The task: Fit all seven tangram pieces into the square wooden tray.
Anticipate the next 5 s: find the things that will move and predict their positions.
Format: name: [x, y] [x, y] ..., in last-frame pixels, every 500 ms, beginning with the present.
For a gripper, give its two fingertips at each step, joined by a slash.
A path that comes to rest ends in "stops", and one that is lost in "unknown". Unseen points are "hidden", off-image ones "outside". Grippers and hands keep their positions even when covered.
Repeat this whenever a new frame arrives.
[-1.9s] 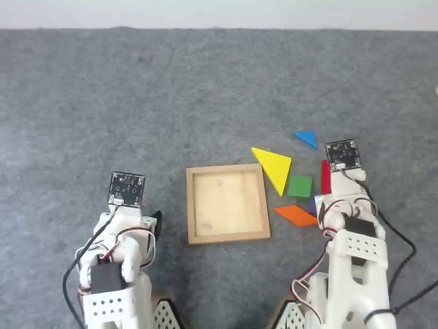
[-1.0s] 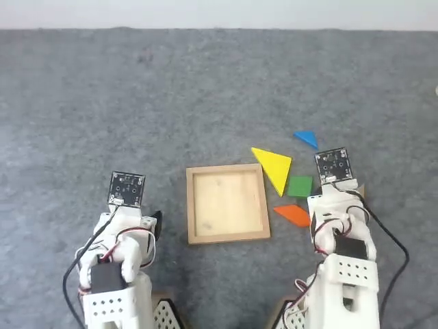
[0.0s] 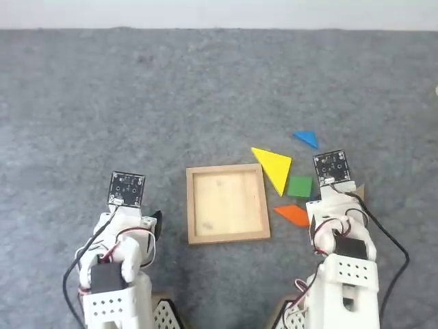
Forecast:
red triangle: hidden [331, 186] [331, 186] [331, 186] [328, 195] [324, 207] [324, 209] [323, 204] [324, 198] [329, 190] hidden
right gripper: [320, 193]/[333, 190] [327, 182]/[339, 179] [326, 174]/[340, 173] [324, 174]/[338, 173] [327, 173]/[340, 171] [330, 171]/[344, 170] [315, 184]/[328, 180] [316, 198]/[328, 193] [321, 201]/[332, 196] [330, 189]/[342, 184] [319, 192]/[331, 186]

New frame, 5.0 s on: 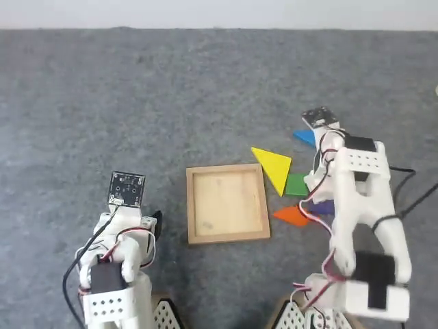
right gripper: [319, 192]/[331, 186] [339, 192]/[350, 186] [345, 169]/[358, 169] [333, 161]/[347, 165] [324, 157]/[340, 162] [321, 156]/[339, 160] [319, 155]/[338, 159] [316, 157]/[338, 161] stops

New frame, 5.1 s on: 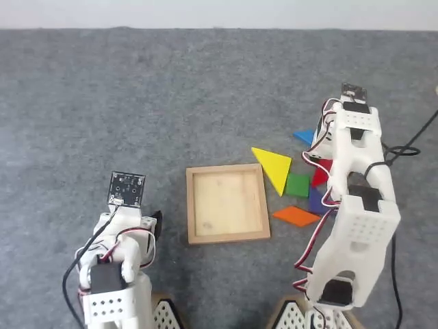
red triangle: [328, 169] [344, 167] [328, 173] [321, 167] [318, 164] stops
right gripper: [318, 158]/[340, 161] [328, 158]/[351, 162] [326, 169]/[348, 172] [317, 163]/[338, 167] [315, 158]/[336, 166] [304, 151]/[324, 159] [303, 149]/[324, 158] [308, 147]/[328, 157] [308, 149]/[329, 155] [308, 153]/[329, 157] [308, 155]/[327, 160]

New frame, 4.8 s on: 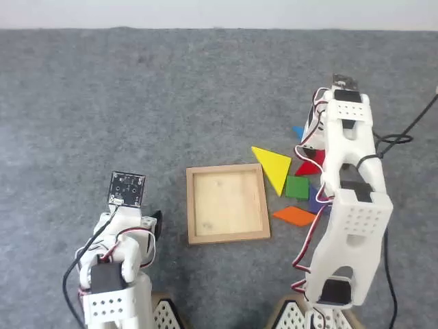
red triangle: [315, 162] [316, 162] [317, 162] [315, 154] [309, 144] [282, 147] [249, 160] [230, 172] [233, 182] [238, 188] [239, 187]
right gripper: [307, 154]/[328, 159] [310, 156]/[325, 161] [313, 157]/[322, 162] [312, 150]/[320, 156] [306, 140]/[314, 146] [280, 145]/[288, 149] [247, 159]/[255, 162] [227, 169]/[238, 171] [229, 172]/[246, 174] [233, 173]/[254, 176] [236, 175]/[257, 176]

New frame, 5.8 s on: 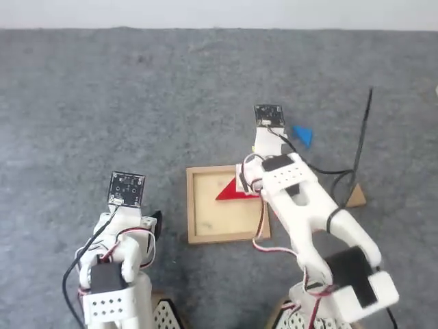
red triangle: [241, 186] [241, 186] [244, 184] [245, 180] [245, 180] [240, 186] [234, 191] [229, 197] [229, 197] [227, 197] [225, 195]
right gripper: [242, 178]/[263, 178] [231, 190]/[251, 183] [229, 196]/[246, 185] [222, 197]/[238, 184] [207, 183]/[225, 171] [220, 181]/[237, 172] [232, 180]/[250, 172] [244, 178]/[262, 172] [236, 188]/[253, 181] [229, 195]/[246, 187] [232, 182]/[249, 174]

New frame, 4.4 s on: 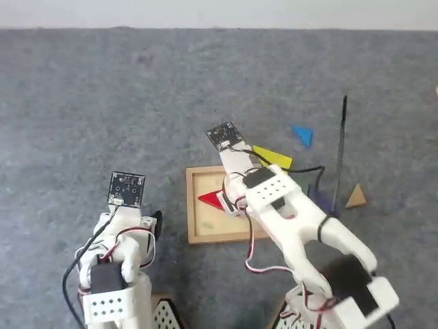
red triangle: [229, 197] [225, 195] [226, 195] [226, 195] [226, 195] [226, 193] [227, 187] [229, 181] [232, 175] stops
square wooden tray: [227, 204] [227, 204] [227, 204] [227, 204] [227, 204] [227, 203] [228, 202] [228, 201] [229, 196] stops
left gripper: [137, 211]/[160, 211] [137, 211]/[160, 211] [137, 211]/[160, 211] [137, 211]/[160, 211] [149, 204]/[172, 208] [162, 197]/[184, 205] [175, 188]/[196, 198] [189, 178]/[209, 191] [192, 166]/[211, 178] [161, 172]/[183, 177] [149, 176]/[177, 178]
right gripper: [231, 197]/[248, 189] [230, 185]/[247, 177] [239, 171]/[257, 165] [287, 173]/[306, 170] [304, 188]/[323, 185] [318, 199]/[336, 197] [318, 199]/[336, 197] [318, 199]/[336, 197] [318, 199]/[336, 197] [316, 190]/[335, 188] [283, 176]/[301, 169]

